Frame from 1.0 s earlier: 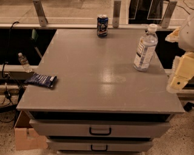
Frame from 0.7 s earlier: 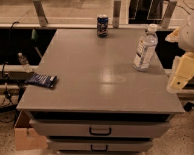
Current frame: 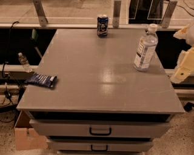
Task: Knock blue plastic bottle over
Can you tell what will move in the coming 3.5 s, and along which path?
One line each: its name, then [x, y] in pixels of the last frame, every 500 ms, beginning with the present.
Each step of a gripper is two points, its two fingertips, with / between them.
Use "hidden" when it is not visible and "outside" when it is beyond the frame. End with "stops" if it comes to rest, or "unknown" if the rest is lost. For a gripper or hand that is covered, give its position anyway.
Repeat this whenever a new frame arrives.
clear plastic bottle with blue label: [145, 50] [144, 50] [143, 49] [135, 51] [114, 55] [101, 59] stops
robot gripper: [174, 35]/[173, 81] [163, 37]/[163, 77] [152, 39]/[154, 73] [142, 40]/[144, 70] [134, 40]/[137, 70] [130, 40]/[133, 71] [143, 37]/[147, 69] [154, 33]/[158, 66]

